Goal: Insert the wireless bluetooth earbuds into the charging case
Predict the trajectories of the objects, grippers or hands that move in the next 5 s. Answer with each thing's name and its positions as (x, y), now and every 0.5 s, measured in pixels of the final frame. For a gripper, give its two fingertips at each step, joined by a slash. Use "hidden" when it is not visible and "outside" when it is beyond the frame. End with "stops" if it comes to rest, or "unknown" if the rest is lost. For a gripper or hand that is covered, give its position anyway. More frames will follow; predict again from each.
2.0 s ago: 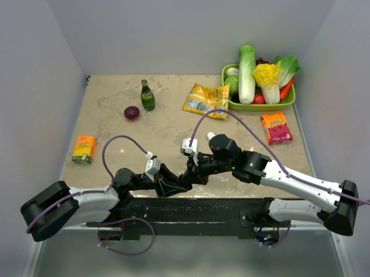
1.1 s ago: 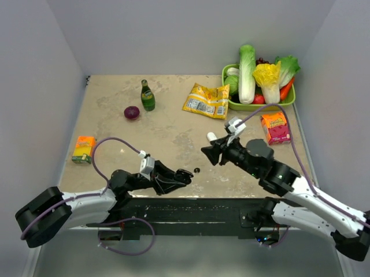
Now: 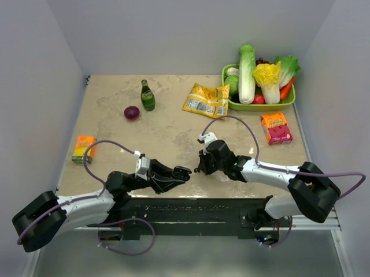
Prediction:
black earbud: (197, 170) (195, 169) (193, 167) (193, 166) (193, 166) (192, 165) (192, 163) (193, 163) hidden hidden hidden
robot's right gripper: (199, 167)/(199, 167) (200, 171)/(200, 171) (196, 168)/(196, 168) (199, 157)/(200, 157) (192, 166)/(192, 166) (193, 170)/(193, 170) (199, 163)/(199, 163) (191, 164)/(196, 160) (187, 165)/(192, 161) (187, 166)/(192, 162) (188, 163)/(193, 160)

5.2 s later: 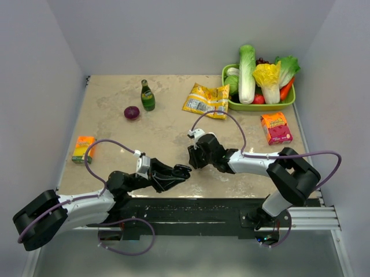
black charging case: (182, 171) (182, 171) (182, 171) (181, 170) (181, 169) (185, 179) (188, 177) (188, 175) (188, 174) stops
black earbud: hidden hidden hidden hidden (202, 162) (196, 177) (195, 183) (194, 177) (192, 176) (192, 175) hidden
robot's left gripper: (184, 173)/(185, 179) (184, 173)/(185, 178) (184, 173)/(185, 178) (184, 171)/(184, 177) (184, 169)/(185, 175) (188, 182)/(188, 187) (190, 181)/(190, 186) (193, 176)/(192, 182) (192, 176)/(191, 182) (192, 175)/(191, 181) (193, 173)/(193, 179)
robot's right gripper: (190, 162)/(194, 160) (193, 160)/(195, 159) (194, 158)/(195, 158) (201, 144)/(201, 144) (205, 157)/(205, 156) (199, 178)/(199, 178) (198, 181)/(198, 181) (195, 176)/(195, 176) (195, 173)/(195, 172) (195, 174)/(195, 174) (194, 177)/(195, 170)

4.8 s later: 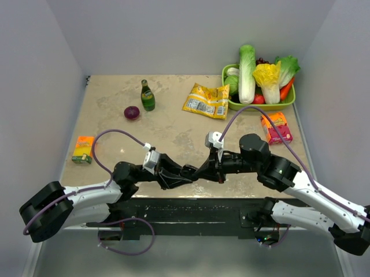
black charging case: (188, 173) (190, 171) (190, 173) (189, 175) (191, 156) (189, 135) (184, 136) (184, 138) stops
robot's left gripper: (193, 174)/(192, 180) (192, 173)/(192, 179) (191, 175)/(191, 181) (192, 175)/(191, 181) (192, 168)/(192, 173) (187, 130)/(191, 131) (184, 136)/(189, 137) (177, 139)/(186, 138) (156, 146)/(172, 142) (161, 151)/(170, 150) (159, 166)/(168, 165)
robot's right gripper: (194, 174)/(194, 174) (197, 172)/(200, 163) (198, 153)/(198, 153) (190, 166)/(190, 166) (202, 154)/(205, 151) (205, 157)/(211, 153) (204, 156)/(211, 153) (204, 157)/(210, 153) (205, 155)/(219, 152) (204, 156)/(214, 154) (211, 146)/(223, 147)

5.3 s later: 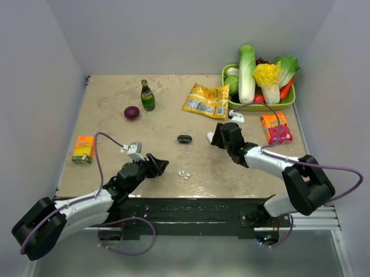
white charging case: (212, 138) (212, 138) (212, 138) (212, 139) (212, 142) (212, 144) (212, 144) (212, 144) (212, 144) (207, 144) (204, 142)
robot's left gripper: (159, 162)/(168, 161) (159, 161)/(169, 161) (164, 156)/(174, 156) (162, 159)/(172, 159) (163, 160)/(173, 160) (163, 161)/(174, 161) (165, 154)/(177, 154) (165, 154)/(177, 155) (163, 156)/(176, 156) (162, 158)/(174, 159) (162, 158)/(174, 159)
robot's right gripper: (214, 137)/(224, 139) (215, 127)/(224, 129) (218, 130)/(220, 130) (212, 127)/(213, 127) (211, 132)/(212, 132) (204, 136)/(209, 135) (215, 113)/(225, 114) (222, 143)/(227, 144) (219, 141)/(222, 142) (211, 147)/(213, 148) (203, 147)/(205, 147)

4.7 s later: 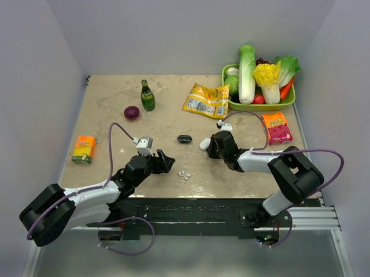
white charging case: (205, 144) (203, 140) hidden hidden hidden hidden hidden hidden hidden hidden (184, 145)
robot's left gripper: (162, 158)/(174, 159) (162, 158)/(174, 159) (164, 151)/(179, 152) (197, 129)/(213, 135) (197, 137)/(214, 144) (196, 137)/(212, 143) (196, 136)/(211, 142) (197, 137)/(212, 143) (197, 138)/(212, 142) (194, 137)/(207, 141) (180, 136)/(192, 144)
robot's right gripper: (207, 149)/(209, 150) (200, 145)/(202, 145) (206, 129)/(216, 129) (222, 135)/(234, 134) (225, 137)/(237, 136) (225, 138)/(237, 137) (225, 139)/(237, 137) (225, 139)/(237, 138) (225, 139)/(237, 138) (225, 138)/(237, 137) (218, 134)/(231, 131)

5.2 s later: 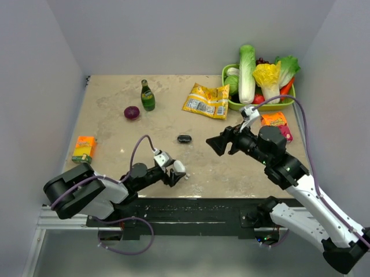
white charging case: (180, 167) (186, 171) (190, 169) (191, 167) (191, 164) stops
robot's left gripper: (177, 161)/(185, 172) (185, 163)/(190, 179) (190, 160)/(195, 177) (190, 158)/(196, 175) (190, 156)/(197, 173) (188, 154)/(196, 171) stops
robot's right gripper: (207, 140)/(219, 133) (194, 158)/(205, 149) (189, 166)/(199, 156) (188, 164)/(199, 156) (187, 162)/(197, 155) (190, 159)/(201, 152) (195, 156)/(205, 149) (191, 156)/(197, 152) (191, 157)/(195, 154) (193, 156)/(194, 155) (195, 156)/(197, 154)

